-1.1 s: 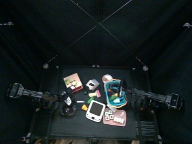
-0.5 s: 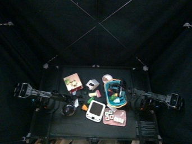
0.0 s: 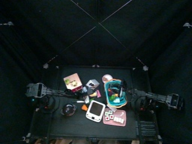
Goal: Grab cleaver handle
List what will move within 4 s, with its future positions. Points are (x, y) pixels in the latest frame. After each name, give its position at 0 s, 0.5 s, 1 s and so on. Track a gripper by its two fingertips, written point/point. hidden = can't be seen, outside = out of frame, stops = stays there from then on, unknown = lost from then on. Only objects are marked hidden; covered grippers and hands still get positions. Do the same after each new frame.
teal basket with toy food: (116, 93) (116, 93) (116, 93) (118, 91) (122, 90) stops
robot's left gripper: (94, 93)/(95, 99) (91, 92)/(92, 98) (84, 91)/(85, 97) (80, 92)/(80, 98) (79, 92)/(80, 98) stops
robot's right gripper: (110, 92)/(111, 87) (103, 97)/(105, 92) (100, 101)/(102, 96) (102, 102)/(105, 97) (102, 102)/(105, 97) (102, 103)/(105, 99) (101, 104)/(104, 100) stops

